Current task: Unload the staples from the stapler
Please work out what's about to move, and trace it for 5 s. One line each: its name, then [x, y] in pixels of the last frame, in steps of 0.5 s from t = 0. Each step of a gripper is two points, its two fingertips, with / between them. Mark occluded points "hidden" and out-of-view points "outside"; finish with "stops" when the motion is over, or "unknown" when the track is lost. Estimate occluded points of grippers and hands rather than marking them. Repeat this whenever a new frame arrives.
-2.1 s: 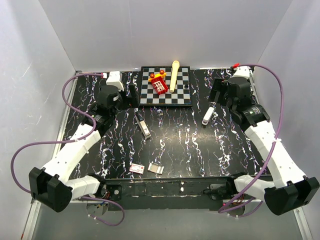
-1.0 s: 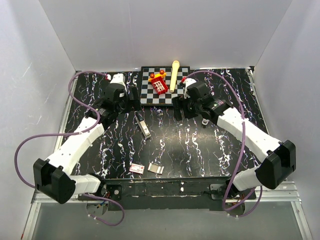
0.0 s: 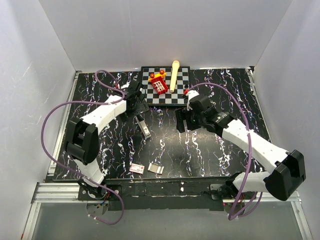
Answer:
beige and black stapler: [143, 125] [143, 125] [143, 125] [143, 125] [143, 125] [145, 125] [152, 127] [159, 133] [162, 143] [162, 147] [163, 148]
robot's left gripper: [130, 120]/[144, 113] [133, 119]/[147, 113] [135, 119]/[146, 114] [136, 119]/[145, 115] [139, 120]/[142, 118] [141, 120]/[144, 119] [152, 118]/[155, 118] [165, 126]/[167, 128] [166, 136]/[167, 139] [167, 141]/[167, 144] [166, 141]/[166, 144]
robot's right gripper: [177, 127]/[192, 122] [177, 130]/[191, 126] [177, 132]/[191, 127] [177, 132]/[191, 127] [177, 132]/[191, 127] [180, 132]/[194, 127] [186, 126]/[200, 121] [181, 134]/[190, 124] [177, 140]/[181, 128] [172, 141]/[174, 130] [168, 142]/[169, 134]

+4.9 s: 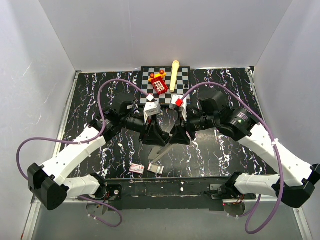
beige and black stapler: [163, 148] [163, 148] [162, 151] [162, 147] [162, 143] [163, 139] [162, 134] [161, 133] [161, 132] [162, 129] [165, 126]
robot's left gripper: [167, 141]/[166, 144] [166, 141]/[165, 144] [166, 143]/[165, 147] [165, 142]/[165, 145] [166, 136]/[166, 139] [165, 131]/[166, 134] [163, 125]/[165, 128] [163, 123]/[165, 126] [161, 121]/[164, 124] [163, 116]/[166, 119] [166, 110]/[169, 112]
robot's right gripper: [169, 142]/[170, 133] [167, 143]/[167, 137] [170, 146]/[170, 144] [172, 148]/[173, 147] [173, 145]/[176, 136] [175, 125]/[175, 125] [171, 117]/[171, 117] [167, 115]/[167, 115] [166, 120]/[166, 120] [168, 122]/[168, 122] [172, 124]/[172, 124]

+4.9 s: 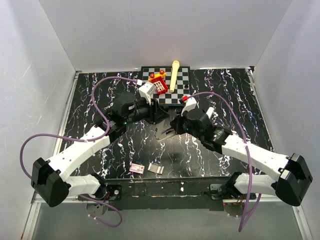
beige and black stapler: [165, 127] [168, 124] [169, 122] [167, 120] [166, 122] [163, 118] [154, 111] [152, 112] [152, 117] [153, 119] [146, 111]
robot's left gripper: [166, 112]/[168, 113] [169, 103]/[172, 104] [171, 102]/[174, 103] [174, 95]/[177, 96] [173, 97]/[176, 98] [164, 95]/[168, 97] [153, 92]/[157, 93] [149, 90]/[152, 91] [146, 97]/[149, 98] [152, 110]/[156, 111] [145, 101]/[149, 102]
robot's right gripper: [171, 123]/[171, 123] [173, 127]/[173, 127] [170, 128]/[170, 128] [167, 129]/[167, 129] [166, 129]/[166, 129] [172, 126]/[172, 126] [174, 128]/[174, 128] [161, 138]/[161, 138] [163, 127]/[163, 127] [161, 113]/[161, 113] [180, 114]/[180, 114]

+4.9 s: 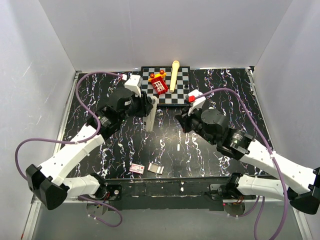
beige and black stapler: [150, 113] [132, 107] [122, 111] [118, 113] stops
small white stapler: [208, 116] hidden hidden hidden [208, 116] [208, 116] [208, 116] [208, 116] [208, 116] [205, 114] [193, 114]
robot's left gripper: [148, 104]/[152, 105] [119, 94]/[123, 93] [115, 100]/[118, 99] [113, 104]/[119, 103] [112, 94]/[123, 92] [120, 95]/[130, 94] [124, 103]/[134, 104] stops
robot's right gripper: [176, 115]/[176, 115] [194, 119]/[194, 119] [196, 122]/[196, 122] [197, 122]/[197, 122] [198, 115]/[207, 115] [203, 109]/[215, 112] [201, 109]/[214, 114] [199, 112]/[212, 117] [201, 114]/[210, 118] [203, 115]/[207, 117] [192, 112]/[198, 112]

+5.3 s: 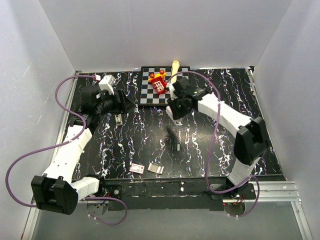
small white stapler: [174, 116] [161, 126] stops
robot's left gripper: [126, 104]/[135, 105] [125, 103]/[134, 104] [125, 103]/[134, 103] [124, 103]/[133, 103] [129, 106]/[137, 106] [152, 105]/[152, 105] [162, 111]/[162, 111] [160, 114]/[160, 114] [157, 121]/[157, 121] [156, 129]/[156, 129] [148, 121]/[155, 122]
robot's right gripper: [174, 118]/[178, 115] [163, 127]/[166, 124] [162, 129]/[165, 125] [161, 128]/[166, 121] [170, 127]/[175, 123] [172, 139]/[172, 139] [165, 139]/[165, 139] [166, 137]/[166, 137] [169, 131]/[169, 131] [171, 125]/[171, 125] [176, 122]/[182, 121]

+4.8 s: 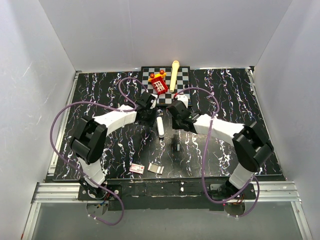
small white stapler: [161, 127] [161, 127] [161, 127] [161, 127] [161, 127] [161, 127] [161, 128] [165, 126] [167, 137] [168, 140] [168, 141]
robot's left gripper: [149, 125]/[153, 126] [150, 116]/[158, 117] [155, 118]/[165, 119] [154, 121]/[164, 121] [155, 122]/[165, 122] [157, 123]/[163, 122] [160, 124]/[163, 124] [166, 120]/[169, 121] [169, 131]/[170, 134] [168, 135]/[169, 138] [168, 137]/[169, 140]
robot's right gripper: [176, 124]/[177, 124] [179, 124]/[188, 123] [183, 127]/[193, 126] [183, 129]/[193, 128] [182, 129]/[192, 128] [182, 129]/[191, 128] [184, 128]/[192, 127] [181, 125]/[190, 121] [178, 131]/[183, 124] [174, 138]/[176, 129] [172, 140]/[173, 133]

